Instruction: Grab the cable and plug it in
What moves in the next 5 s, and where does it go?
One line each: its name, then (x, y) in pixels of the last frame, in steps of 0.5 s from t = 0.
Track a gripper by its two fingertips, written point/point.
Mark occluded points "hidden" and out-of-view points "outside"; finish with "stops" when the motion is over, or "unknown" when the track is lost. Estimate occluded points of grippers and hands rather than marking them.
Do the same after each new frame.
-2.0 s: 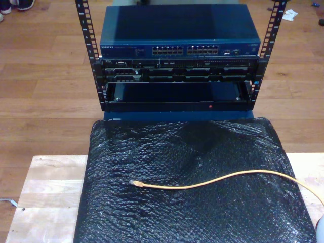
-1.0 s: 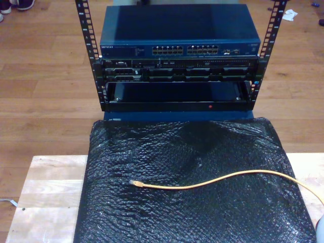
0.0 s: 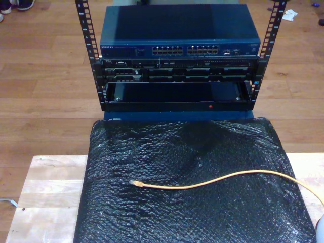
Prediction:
robot's left gripper: outside outside outside outside outside outside outside (6, 240)/outside (27, 229)/outside (36, 229)/outside (43, 228)/outside
robot's right gripper: outside outside outside outside outside outside outside outside (259, 166)/(259, 137) (195, 168)/(200, 139) (162, 170)/(168, 141)

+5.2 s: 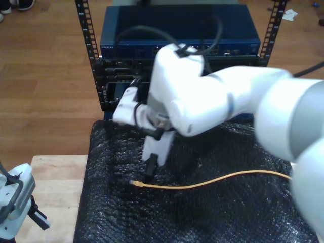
yellow ethernet cable: (228, 176) (228, 176) (228, 176) (228, 176) (228, 176) (228, 176) (228, 176) (228, 176) (228, 176) (228, 175) (230, 169)
robot's right gripper: (152, 177)/(161, 149) (143, 192)/(151, 166) (145, 195)/(151, 170) (145, 192)/(151, 168) (148, 190)/(153, 168) (147, 188)/(151, 172) (146, 187)/(149, 176) (145, 190)/(147, 178) (146, 187)/(148, 179) (146, 185)/(147, 178) (143, 176)/(143, 172)

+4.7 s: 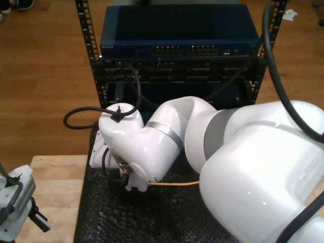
yellow ethernet cable: (228, 175) (231, 165) (237, 157) (242, 157) (253, 158) (262, 161) (265, 162) stops
robot's left gripper: (45, 229)/outside (45, 230)/outside (46, 232)/outside (52, 226)/outside (70, 193)/(60, 226) (103, 168)/(96, 199) (145, 133)/(140, 161) (171, 116)/(167, 144) (178, 107)/(176, 135) (183, 115)/(179, 142) (184, 120)/(181, 136)
robot's right gripper: (147, 184)/(147, 179) (142, 171)/(142, 166) (156, 152)/(155, 148) (158, 141)/(158, 137) (181, 134)/(180, 130) (205, 135)/(204, 131) (206, 131)/(205, 126) (205, 129)/(205, 125) (204, 130)/(204, 126) (203, 133)/(203, 129) (203, 133)/(203, 129)

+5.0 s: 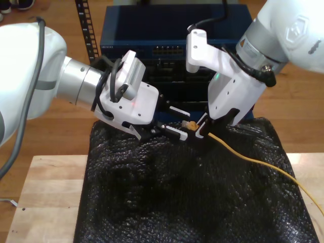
yellow ethernet cable: (264, 164) (263, 164) (263, 164) (263, 164) (260, 163) (258, 161) (257, 160) (255, 158) (252, 157) (249, 156) (243, 156)
robot's left gripper: (184, 120)/(181, 136) (184, 121)/(182, 134) (185, 124)/(183, 132) (185, 126)/(185, 130) (180, 126)/(180, 129) (163, 124)/(162, 127) (166, 118)/(165, 120) (161, 107)/(160, 109) (156, 104)/(154, 105) (151, 106)/(149, 106) (146, 99)/(142, 100)
robot's right gripper: (203, 133)/(203, 129) (202, 134)/(202, 130) (203, 134)/(202, 130) (202, 138)/(202, 127) (208, 134)/(208, 106) (215, 114)/(215, 82) (212, 105)/(201, 63) (207, 94)/(198, 48) (193, 101)/(184, 52) (175, 117)/(162, 67) (169, 114)/(154, 63)

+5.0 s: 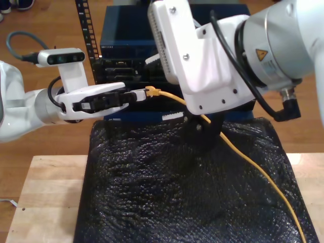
yellow ethernet cable: (243, 156) (242, 157) (239, 154) (238, 154) (237, 154) (238, 148) (238, 145) (237, 142) (237, 139) (253, 129) (267, 134)
robot's left gripper: (146, 99)/(142, 100) (145, 100)/(142, 101) (143, 96)/(139, 97) (142, 96)/(139, 97) (142, 96)/(138, 96) (141, 96)/(137, 96) (141, 96)/(137, 97) (149, 96)/(117, 100) (150, 95)/(119, 100) (155, 89)/(131, 95) (154, 104)/(143, 113)
robot's right gripper: (169, 114)/(154, 63) (163, 113)/(150, 64) (160, 103)/(152, 70) (158, 99)/(153, 75) (157, 97)/(153, 77) (155, 94)/(153, 82) (154, 91)/(153, 85) (154, 90)/(153, 84) (153, 82)/(152, 76) (180, 57)/(180, 51) (199, 65)/(199, 60)

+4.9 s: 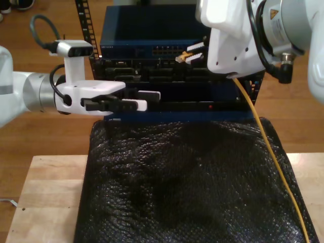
yellow ethernet cable: (263, 133) (285, 135) (283, 142) (281, 148) (280, 152) (280, 155) (279, 156) (279, 156) (279, 158) (278, 160) (278, 161)
robot's left gripper: (155, 101)/(142, 109) (141, 113)/(137, 127) (107, 138)/(104, 157) (75, 163)/(67, 186) (34, 189)/(16, 215) outside outside outside outside outside outside
robot's right gripper: (195, 60)/(196, 55) (229, 90)/(229, 86) (230, 113)/(230, 109) (240, 130)/(241, 127) (242, 139)/(242, 135) (242, 144)/(243, 141) (241, 144)/(242, 141) (241, 145)/(242, 141) (241, 146)/(242, 143) (240, 149)/(241, 146) (240, 150)/(241, 147)

